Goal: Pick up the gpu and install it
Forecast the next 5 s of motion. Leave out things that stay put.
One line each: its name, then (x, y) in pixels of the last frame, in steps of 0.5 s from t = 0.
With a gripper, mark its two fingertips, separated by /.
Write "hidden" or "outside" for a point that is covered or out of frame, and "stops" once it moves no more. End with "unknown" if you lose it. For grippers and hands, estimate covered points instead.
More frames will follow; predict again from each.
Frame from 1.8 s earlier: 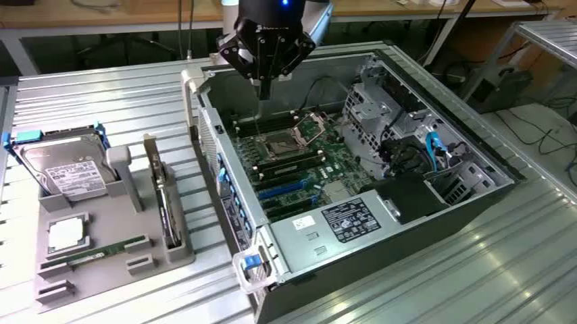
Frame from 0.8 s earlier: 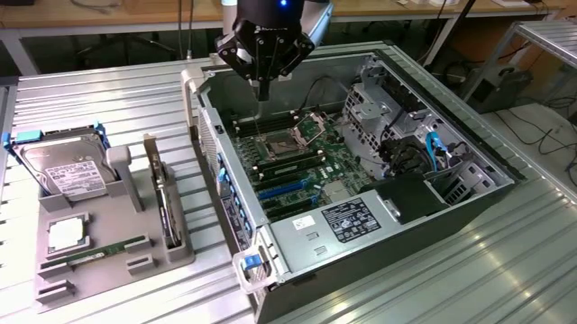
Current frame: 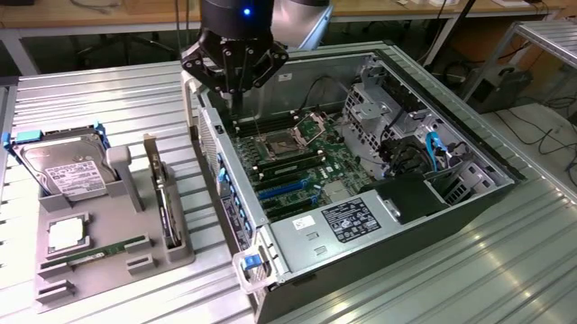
gripper: (234, 111)/(234, 111) (213, 120)/(212, 120) (194, 129)/(193, 129) (169, 141)/(168, 141) (153, 149)/(152, 149) (151, 150)/(151, 150) (151, 150)/(151, 150) (151, 150)/(151, 150) (159, 148)/(143, 151) (161, 152)/(139, 155) (159, 161)/(138, 165)

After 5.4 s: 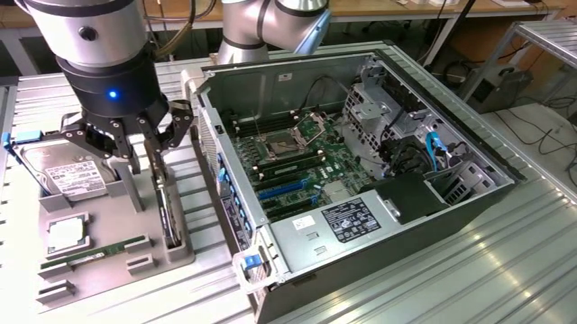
gripper: (161, 166)/(140, 170) (166, 172)/(146, 176) (168, 179)/(148, 184) (170, 185)/(150, 189) (170, 188)/(151, 193) (171, 192)/(152, 196) (171, 196)/(152, 200) (172, 199)/(153, 203) stops

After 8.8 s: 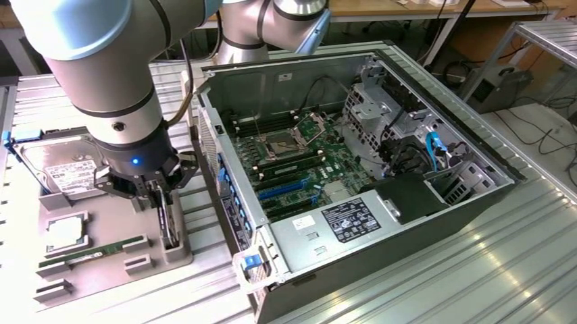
graphics card with black fan: (161, 199) (162, 199) (162, 198) (163, 198) (163, 198) (163, 197) (162, 194) (161, 192) (160, 190) (158, 177) (156, 164)
gripper: (170, 202)/(158, 205) (170, 202)/(159, 204) (170, 201)/(159, 204) (170, 201)/(159, 204) (170, 201)/(159, 204) (170, 201)/(159, 204) (170, 200)/(159, 203) (169, 196)/(158, 199) (168, 189)/(157, 193) (165, 177)/(153, 180) (163, 165)/(150, 168)

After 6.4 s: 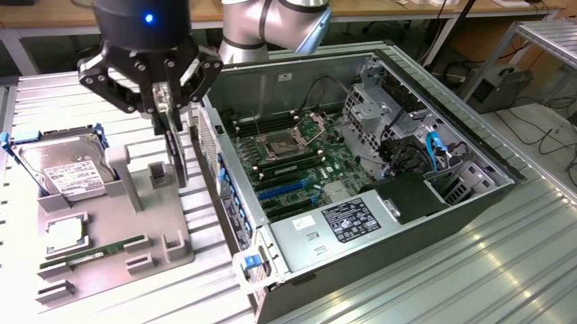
graphics card with black fan: (170, 131) (189, 122) (208, 113) (228, 106) (253, 102) (273, 101) (288, 101) (305, 100) (318, 100) (327, 100) (330, 101)
gripper: (177, 127)/(163, 130) (194, 111)/(180, 113) (215, 97)/(201, 100) (234, 93)/(221, 96) (256, 90)/(243, 92) (274, 89)/(262, 91) (294, 88)/(283, 90) (310, 90)/(299, 91) (323, 92)/(313, 93) (336, 93)/(326, 95) (338, 94)/(329, 96)

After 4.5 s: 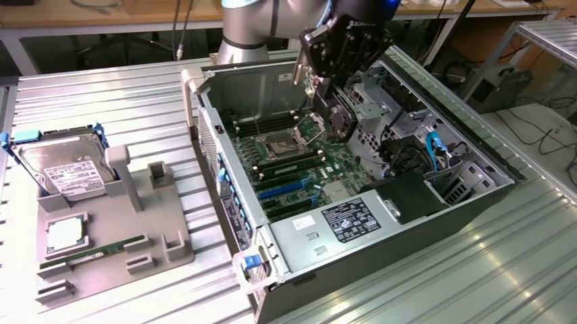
graphics card with black fan: (327, 100) (330, 101) (331, 102) (331, 102) (331, 102) (330, 103) (328, 104) (326, 106) (323, 109) (320, 113) (318, 117)
gripper: (336, 93)/(326, 95) (338, 94)/(329, 96) (338, 94)/(329, 96) (338, 94)/(329, 96) (338, 94)/(329, 97) (337, 96)/(329, 99) (335, 99)/(328, 102) (333, 102)/(327, 107) (331, 106)/(326, 111) (330, 109)/(325, 114) (328, 112)/(324, 118)

